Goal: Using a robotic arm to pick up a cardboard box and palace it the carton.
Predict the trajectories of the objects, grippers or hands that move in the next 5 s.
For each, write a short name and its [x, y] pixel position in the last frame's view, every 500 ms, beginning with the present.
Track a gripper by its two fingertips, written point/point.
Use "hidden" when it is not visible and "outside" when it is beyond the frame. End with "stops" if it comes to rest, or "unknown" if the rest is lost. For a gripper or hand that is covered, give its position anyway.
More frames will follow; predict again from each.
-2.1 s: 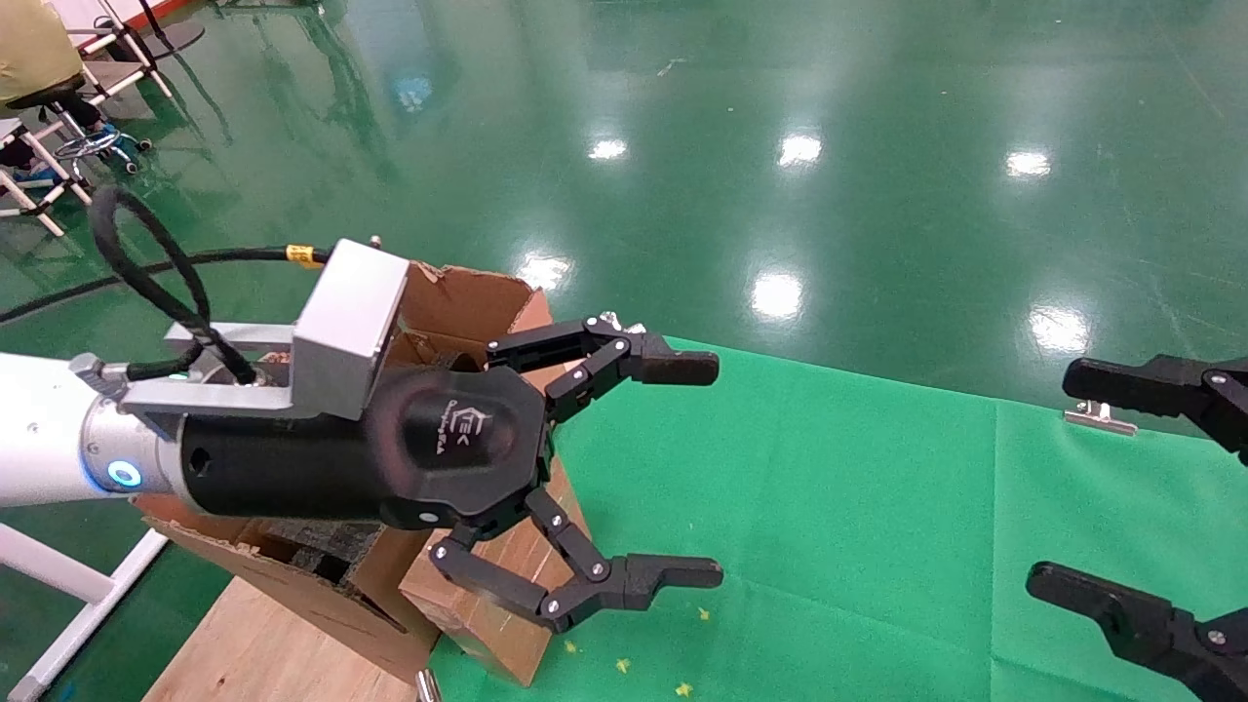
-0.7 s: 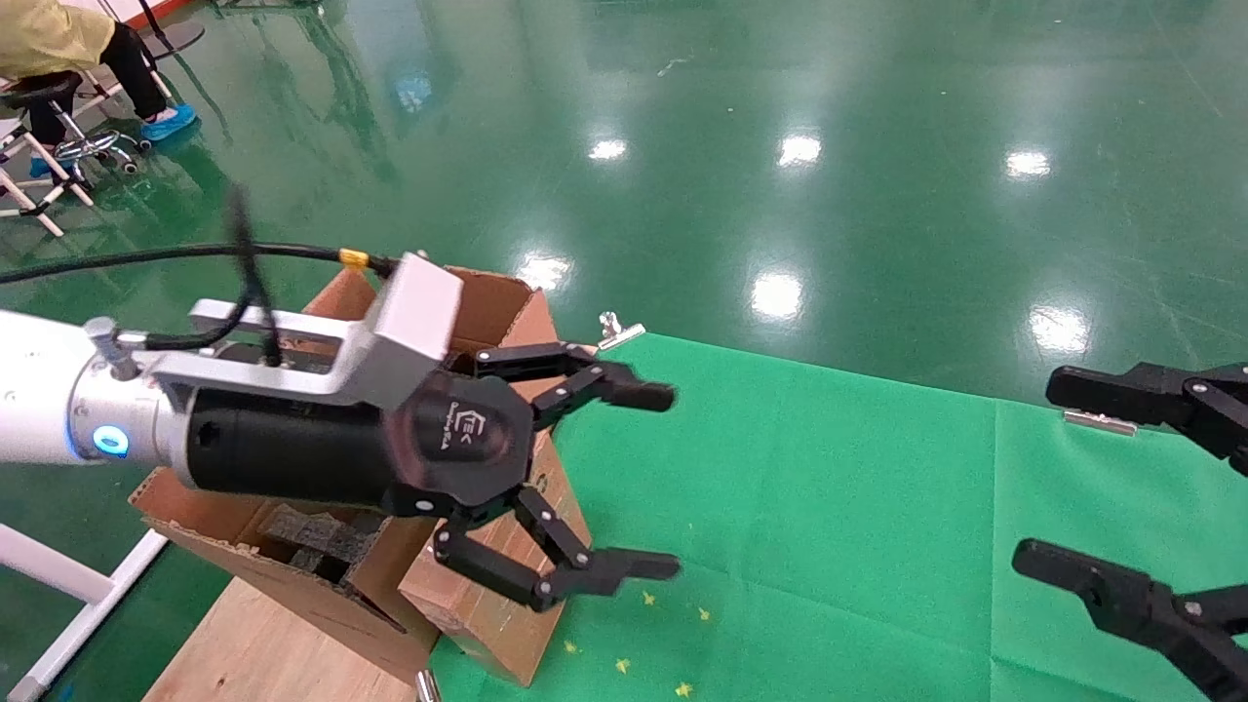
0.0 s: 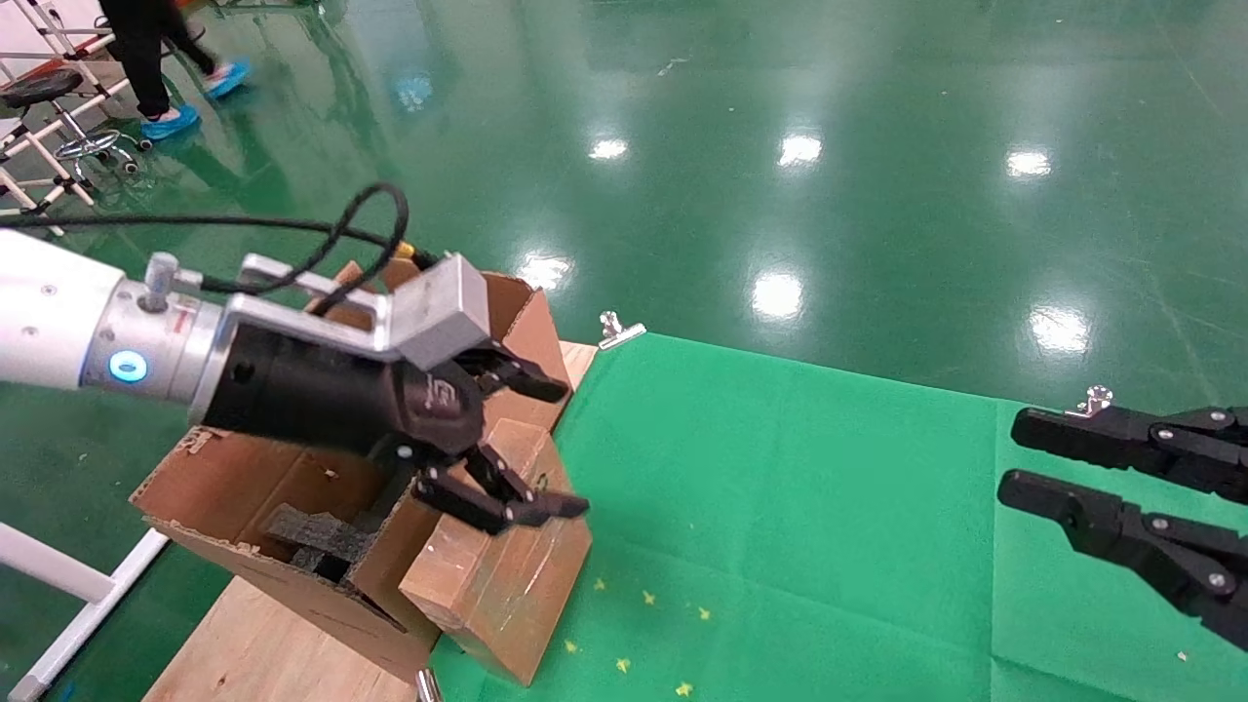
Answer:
small brown cardboard box: [499, 550] [499, 550] [499, 550] [499, 550] [498, 550] [497, 550] [481, 365] [464, 179] [356, 281] [272, 369] [286, 398]
robot's left gripper: [572, 498]/[562, 406] [539, 482]/[508, 418] [516, 526]/[477, 472] [508, 556]/[468, 500] [507, 556]/[469, 504] [506, 551]/[479, 514] [518, 475]/[506, 460] [427, 211]/[417, 205] [274, 254]/[264, 251] [258, 342]/[249, 339] [271, 379]/[261, 375]
robot's right gripper: [1211, 554]/[1224, 477] [1207, 521]/[1210, 503] [1207, 517]/[1209, 507] [1207, 517]/[1209, 506] [1208, 534]/[1215, 491] [1223, 583]/[1243, 459] outside outside stops

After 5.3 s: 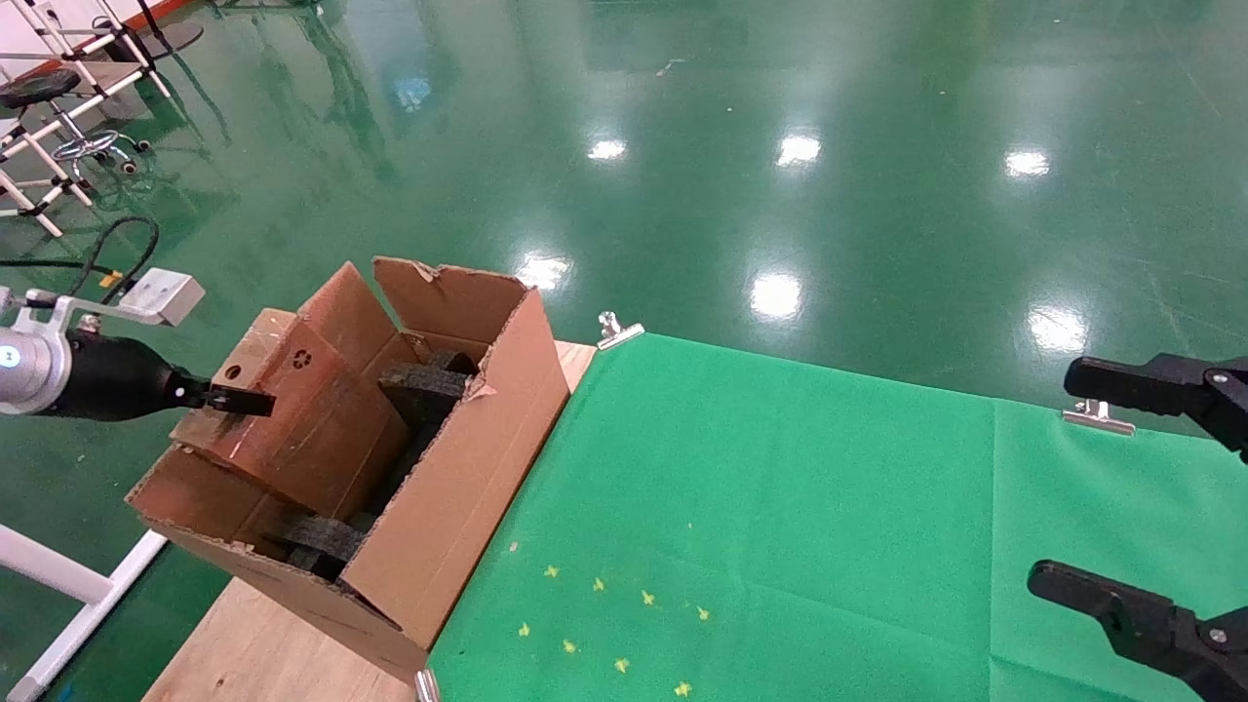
small brown cardboard box: [294, 415] [305, 421] [316, 426] [330, 438] [342, 450] [347, 458] [349, 463] [369, 489] [376, 499] stops
robot's left gripper: [263, 391]/[254, 388] [263, 398]/[254, 395] [296, 407]/[289, 404] [327, 425]/[321, 423] [345, 448]/[339, 446] [349, 457]/[343, 455] [350, 448]/[334, 443] [361, 412]/[324, 399] [407, 304]/[360, 298] [475, 251]/[444, 269] [510, 260]/[481, 266]

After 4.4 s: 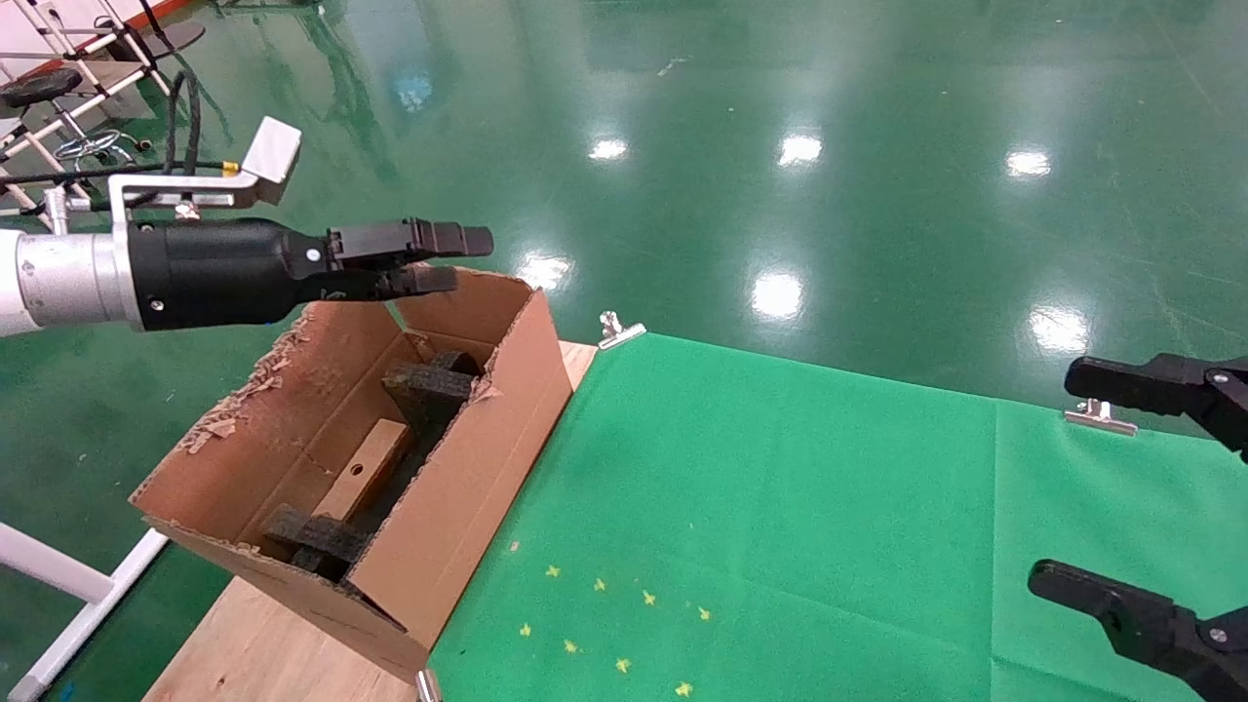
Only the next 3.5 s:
robot's left gripper: [469, 255]/[436, 270] [498, 256]/[469, 267] [561, 286]/[533, 268] [620, 342]/[598, 284] [674, 441]/[664, 327] [714, 570]/[715, 393] [714, 568]/[715, 392] [711, 559]/[712, 387]

